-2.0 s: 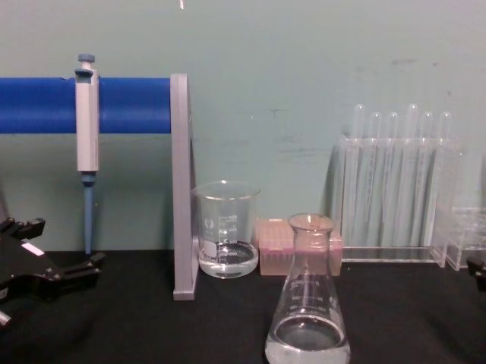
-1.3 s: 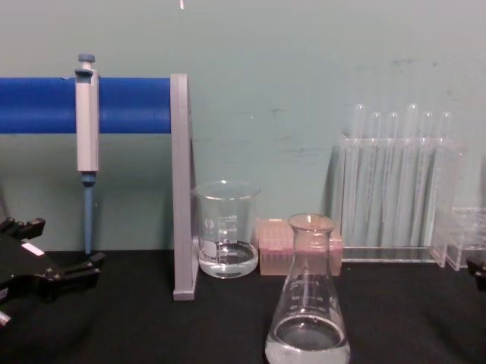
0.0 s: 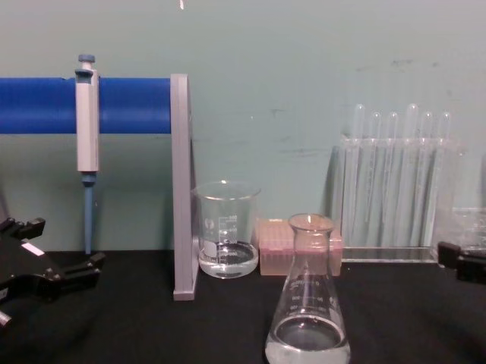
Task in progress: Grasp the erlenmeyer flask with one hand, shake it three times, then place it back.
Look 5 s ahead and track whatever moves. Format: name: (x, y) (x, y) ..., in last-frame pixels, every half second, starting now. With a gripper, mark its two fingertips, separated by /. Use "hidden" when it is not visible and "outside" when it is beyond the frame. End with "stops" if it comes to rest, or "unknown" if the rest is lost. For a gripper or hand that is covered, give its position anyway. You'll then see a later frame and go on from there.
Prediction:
robot's right gripper: (443, 249)/outside (398, 254)/(443, 224) (362, 256)/(404, 227) (328, 254)/(367, 226) (305, 254)/(342, 225) (289, 259)/(326, 231) (283, 262)/(319, 233) (281, 262)/(317, 233) (281, 261)/(318, 232) (285, 257)/(312, 236) (291, 253)/(308, 239)

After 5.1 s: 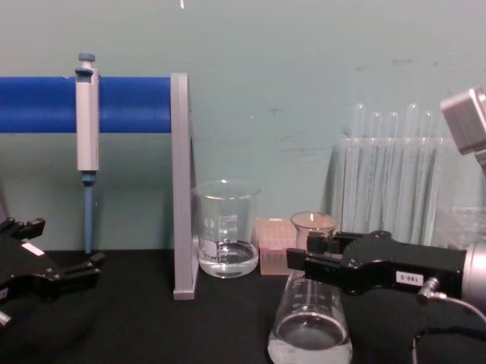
glass erlenmeyer flask: (311, 297) (318, 283) (337, 247) (348, 227) (340, 233) (332, 239) (295, 259) (310, 247) (367, 226) (434, 217) (433, 220)
robot's right gripper: (291, 253)/(308, 239) (296, 240)/(314, 228) (320, 192)/(341, 183) (343, 169)/(367, 162) (345, 173)/(369, 164) (314, 184)/(337, 172) (273, 201)/(295, 185) (282, 191)/(304, 177) (349, 170)/(374, 160) (425, 166)/(453, 159) (427, 166)/(454, 158)

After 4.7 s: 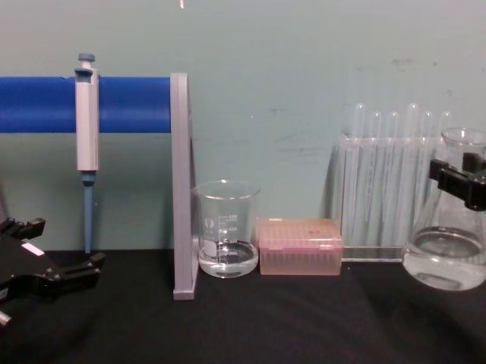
glass erlenmeyer flask: (453, 215) (419, 224) (342, 242) (317, 248) (319, 244) (361, 225) (430, 214) (461, 211) (405, 218) (336, 229) (308, 236)
robot's right gripper: (439, 165)/(466, 158) (404, 172)/(431, 163) (324, 188)/(348, 176) (287, 194)/(310, 181) (279, 194)/(302, 180) (323, 174)/(347, 163) (422, 161)/(448, 153) (458, 161)/(484, 154) (394, 164)/(419, 155) (306, 177)/(329, 167) (288, 181)/(311, 170)

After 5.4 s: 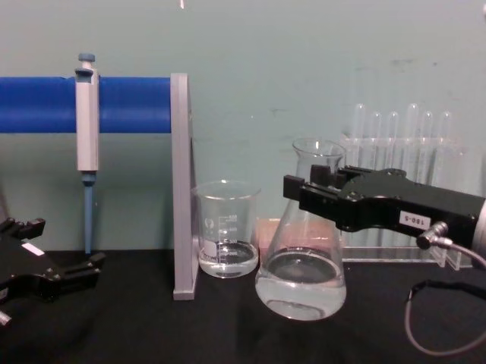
glass erlenmeyer flask: (308, 237) (308, 240) (309, 250) (309, 271) (306, 290) (303, 299) (302, 301) stops
robot's right gripper: (289, 181)/(312, 170) (290, 183)/(313, 172) (291, 193)/(312, 182) (289, 217)/(310, 205) (286, 239)/(306, 225) (281, 250)/(301, 236) (278, 256)/(297, 242) (279, 257)/(299, 244) (279, 258)/(299, 245) (279, 258)/(299, 245) (270, 265)/(308, 239)

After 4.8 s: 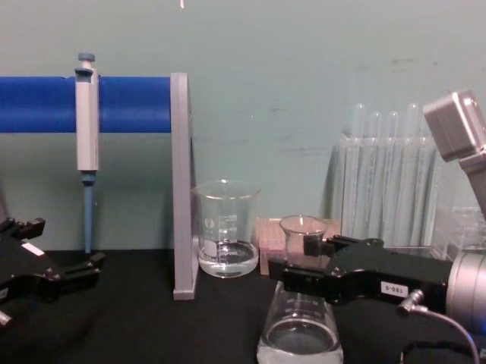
robot's right gripper: (273, 262)/(304, 241) (268, 267)/(311, 238) (270, 264)/(313, 235) (308, 272)/(347, 240) (403, 248)/(451, 225) (432, 233)/outside (412, 251)/(468, 233) (405, 257)/(461, 239) stops

